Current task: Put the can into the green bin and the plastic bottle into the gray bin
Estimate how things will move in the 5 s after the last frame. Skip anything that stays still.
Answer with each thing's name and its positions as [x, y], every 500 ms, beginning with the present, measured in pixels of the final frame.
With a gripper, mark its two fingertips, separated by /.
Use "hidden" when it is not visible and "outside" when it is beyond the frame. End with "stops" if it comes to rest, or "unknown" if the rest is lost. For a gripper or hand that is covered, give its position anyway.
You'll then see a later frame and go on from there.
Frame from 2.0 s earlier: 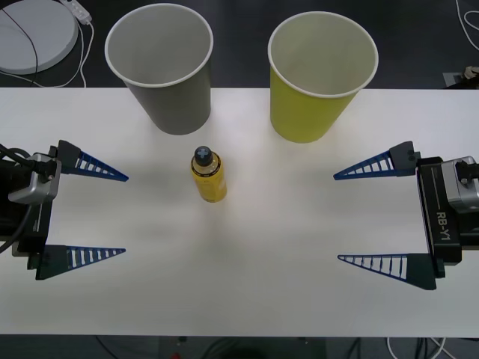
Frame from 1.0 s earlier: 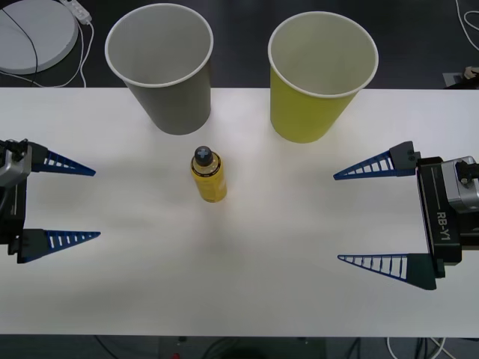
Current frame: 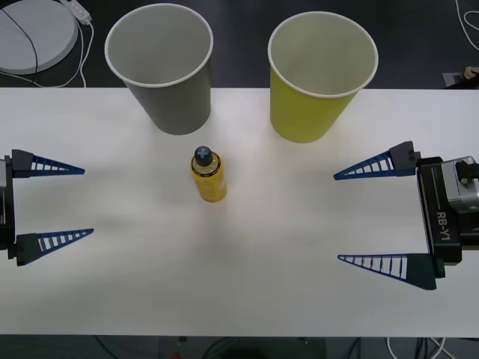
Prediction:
robot's left gripper: [92, 230]/[85, 175] [99, 230]/[89, 177] [121, 225]/[109, 174] [148, 217]/[133, 169] [171, 212]/[155, 165] [191, 207]/[174, 161] [206, 194]/[188, 151] [224, 193]/[207, 149] [229, 188]/[211, 144] [235, 187]/[216, 144] [231, 176]/[222, 156]

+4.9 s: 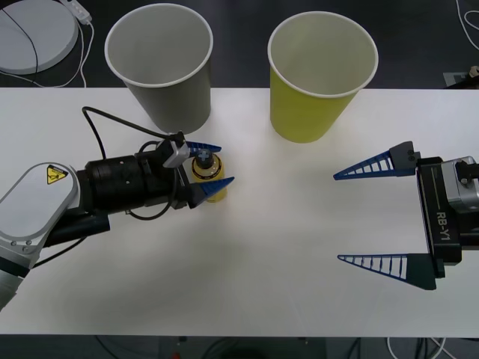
yellow plastic bottle with black cap: [209, 177] [209, 177] [203, 175] [195, 172] [183, 168] [169, 159] [148, 155] [127, 152] [106, 149] [73, 146] [51, 141]
robot's left gripper: [232, 178]/[221, 153] [229, 172]/[224, 161] [225, 170]/[220, 158] [217, 165]/[212, 152] [205, 160]/[201, 147] [192, 151]/[186, 138] [177, 144]/[171, 132] [159, 140]/[153, 129] [127, 135]/[120, 124] [96, 131]/[88, 120] [78, 126]/[70, 116]

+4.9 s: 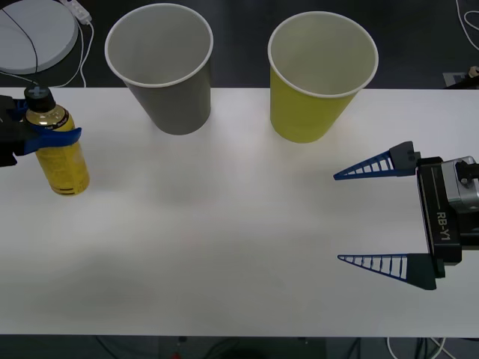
yellow plastic bottle with black cap: [57, 143] [14, 132] hidden [0, 97] [0, 78] [7, 42] [48, 19] [89, 10] [131, 1] [149, 6] [165, 13]
robot's left gripper: [81, 127]/[73, 117] [40, 116]/[32, 105] [5, 100]/outside [6, 92]/outside [18, 62]/[12, 50] [48, 27]/[41, 16] outside outside outside outside outside

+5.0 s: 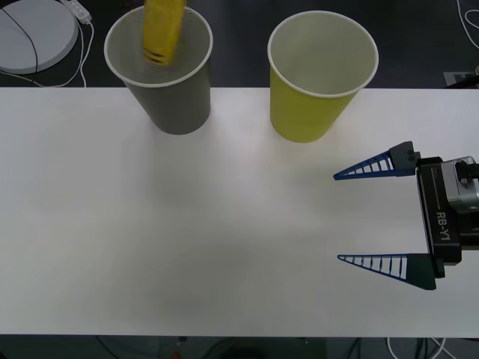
yellow plastic bottle with black cap: [165, 13] [169, 33] [174, 53] [178, 71] stops
robot's left gripper: outside outside outside [177, 10]/outside [161, 41]/[142, 1] [136, 69]/[124, 29] [129, 101]/[124, 58] [140, 126]/[135, 80] [135, 164]/[136, 110] [109, 197]/[118, 137] [95, 227]/[105, 161]

